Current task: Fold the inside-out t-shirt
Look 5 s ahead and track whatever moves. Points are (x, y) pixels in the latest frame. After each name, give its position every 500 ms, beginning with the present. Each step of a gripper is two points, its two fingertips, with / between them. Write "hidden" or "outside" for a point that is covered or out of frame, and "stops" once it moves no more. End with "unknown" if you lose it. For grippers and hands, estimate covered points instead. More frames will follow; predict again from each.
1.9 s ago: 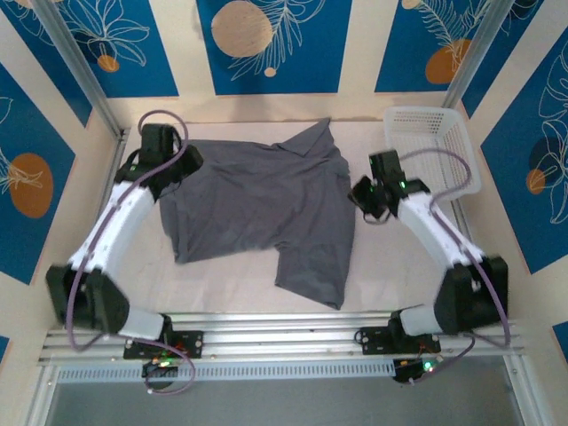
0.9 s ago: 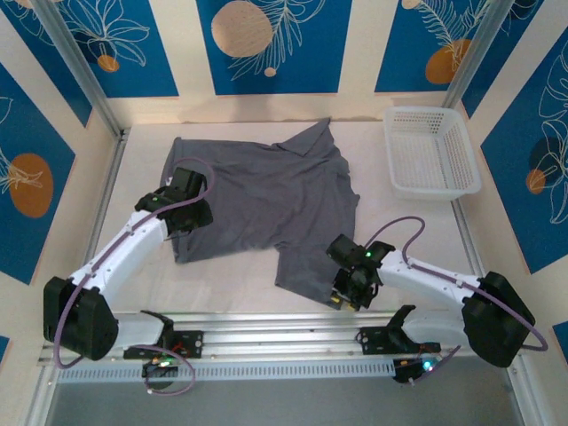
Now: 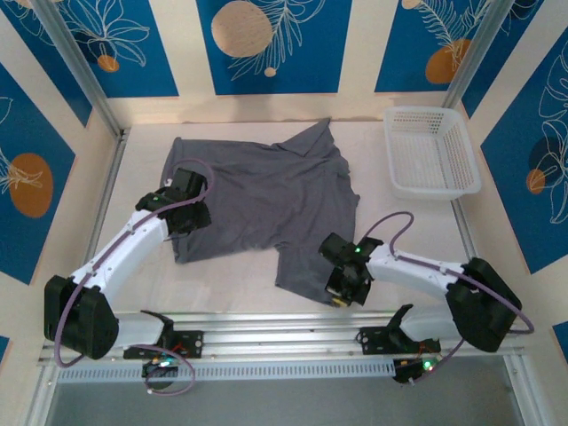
grey t-shirt: (265, 203) (264, 199) (263, 196) (267, 189) (274, 182) (274, 187) (274, 187) (275, 185) (278, 168) (282, 141) (282, 128)
robot's left gripper: (191, 221)/(203, 218) (175, 263)/(185, 259) (178, 260)/(187, 258) (174, 226)/(174, 226) (186, 190)/(186, 190) (177, 192)/(184, 190) (179, 201)/(191, 199) (186, 194)/(186, 194) (112, 47)/(112, 47) (93, 29)/(93, 29) (55, 11)/(55, 11)
robot's right gripper: (340, 300)/(341, 300) (337, 247)/(337, 248) (341, 240)/(341, 240) (370, 197)/(371, 198) (376, 154)/(376, 155) (363, 159)/(363, 160) (360, 162)/(360, 163) (359, 162)/(359, 162) (442, 47)/(442, 48) outside outside

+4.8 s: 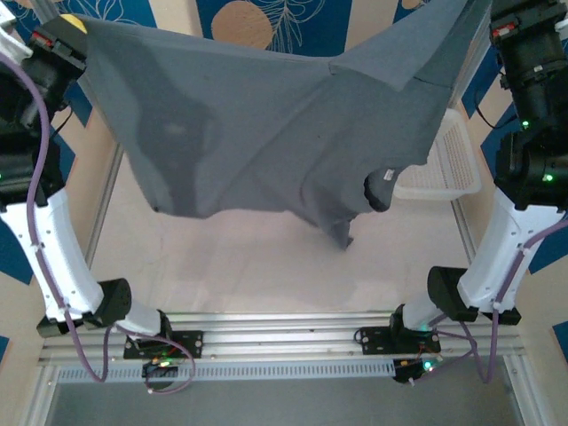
grey t-shirt: (284, 124) (280, 133) (275, 141) (271, 149) (269, 171) (267, 191) (267, 204) (266, 211) (265, 207) (263, 200) (262, 200)
robot's left gripper: (74, 19)/(74, 19) (85, 4)/(85, 4) outside (186, 169)/(186, 169) (191, 207)/(191, 207) (153, 234)/(153, 234) (140, 219)/(150, 208) (200, 176)/(200, 176) (197, 159)/(197, 159) (194, 151)/(199, 146) (154, 174)/(164, 166)
robot's right gripper: outside outside outside (360, 133)/(360, 134) (355, 179)/(356, 179) (369, 260)/(369, 260) (374, 225)/(386, 242) (323, 179)/(323, 179) (317, 173)/(317, 173) (318, 164)/(320, 166) (362, 218)/(368, 224)

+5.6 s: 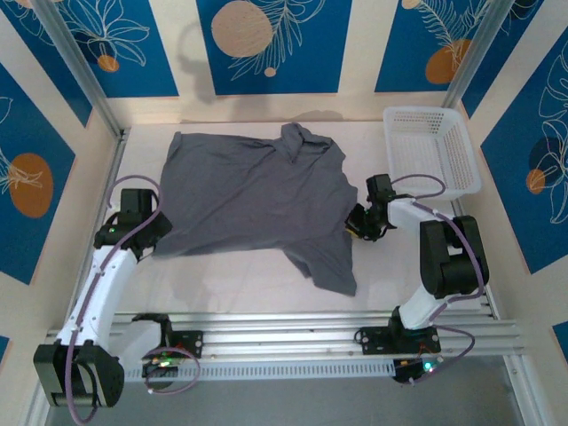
grey t-shirt: (262, 200) (270, 204) (275, 207) (276, 210) (278, 211) (280, 205) (281, 199) stops
robot's left gripper: (147, 234)/(160, 224) (153, 275)/(166, 261) (164, 274)/(173, 260) (164, 267)/(168, 260) (158, 265)/(158, 265) (153, 221)/(153, 221) (164, 196)/(164, 196) (172, 201)/(172, 201) (171, 214)/(171, 214) (157, 198)/(164, 191) (174, 192)/(185, 186)
robot's right gripper: (349, 229)/(350, 230) (367, 233)/(367, 234) (366, 238)/(366, 238) (366, 238)/(367, 238) (375, 259)/(375, 260) (376, 217)/(377, 217) (380, 208)/(380, 209) (380, 209)/(380, 210) (369, 197)/(373, 201) (374, 187)/(386, 197) (362, 246)/(374, 257)

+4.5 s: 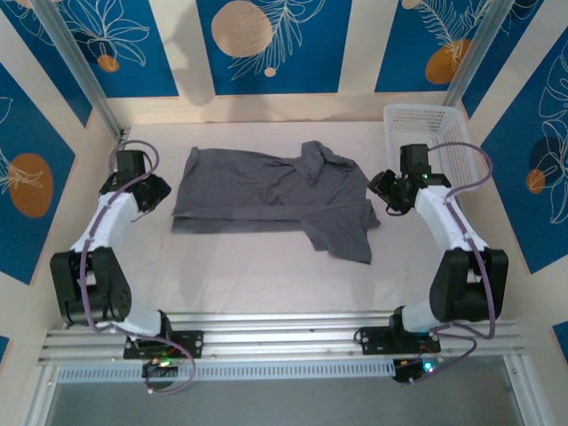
grey t-shirt: (282, 196) (282, 196) (280, 194) (276, 191) (276, 191) (275, 193) (274, 218) (273, 224) stops
robot's left gripper: (157, 197)/(164, 191) (174, 192)/(185, 186) (171, 198)/(186, 191) (174, 204)/(189, 196) (194, 214)/(194, 214) (191, 226)/(191, 226) (173, 265)/(173, 265) (170, 211)/(176, 207) (170, 210)/(180, 204) (169, 214)/(179, 208) (170, 215)/(180, 209)
robot's right gripper: (374, 188)/(386, 198) (362, 247)/(374, 257) (354, 237)/(354, 237) (333, 150)/(341, 160) (354, 202)/(354, 203) (346, 220)/(347, 221) (351, 255)/(352, 255) (325, 184)/(336, 188) (310, 198)/(319, 200) (315, 201)/(317, 201) (312, 207)/(323, 206)

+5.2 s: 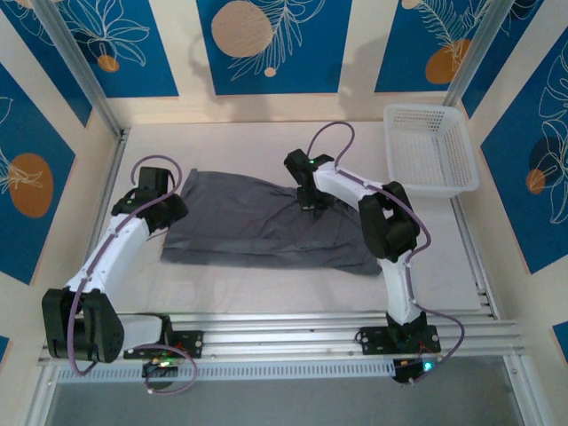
grey t-shirt: (272, 225) (272, 225) (275, 220) (276, 219) (276, 219) (276, 219) (273, 218) (270, 212) (270, 218) (270, 220) (272, 224)
robot's left gripper: (170, 215)/(180, 209) (170, 215)/(180, 209) (175, 213)/(185, 208) (182, 189)/(191, 184) (182, 184)/(192, 180) (187, 171)/(200, 166) (186, 174)/(186, 174) (180, 169)/(180, 169) (166, 177)/(166, 177) (166, 187)/(166, 187) (166, 215)/(172, 210)
robot's right gripper: (317, 206)/(321, 206) (312, 176)/(312, 177) (313, 147)/(324, 156) (344, 161)/(358, 165) (348, 178)/(348, 178) (344, 166)/(345, 166) (347, 167)/(347, 167) (346, 161)/(347, 161) (356, 171)/(356, 171) (357, 180)/(358, 180) (352, 204)/(365, 209)

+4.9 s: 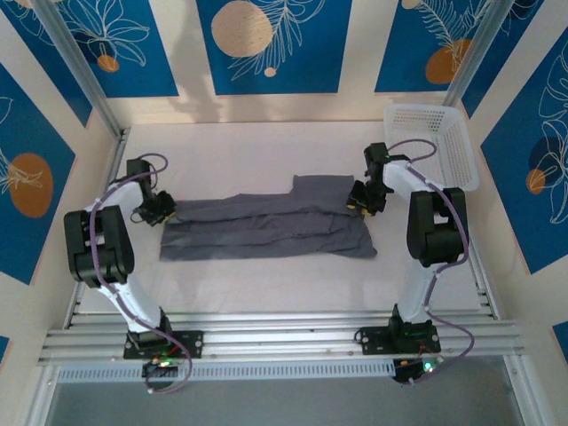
grey t-shirt: (272, 224) (272, 224) (272, 224) (271, 224) (270, 225) (269, 226) (266, 222) (262, 215) (249, 215) (235, 215) (232, 216)
robot's left gripper: (169, 216)/(171, 214) (159, 192)/(173, 183) (191, 195)/(207, 191) (188, 197)/(205, 193) (187, 198)/(203, 194) (197, 208)/(197, 208) (212, 218)/(212, 218) (229, 168)/(229, 168) (231, 156)/(233, 155) (190, 198)/(202, 191) (183, 261)/(199, 251)
robot's right gripper: (352, 207)/(362, 211) (346, 170)/(363, 176) (337, 177)/(355, 182) (341, 175)/(342, 175) (336, 236)/(349, 241) (318, 188)/(322, 189) (327, 215)/(327, 215) (297, 233)/(297, 233) (229, 247)/(229, 247) (281, 247)/(289, 249) (267, 265)/(276, 267)

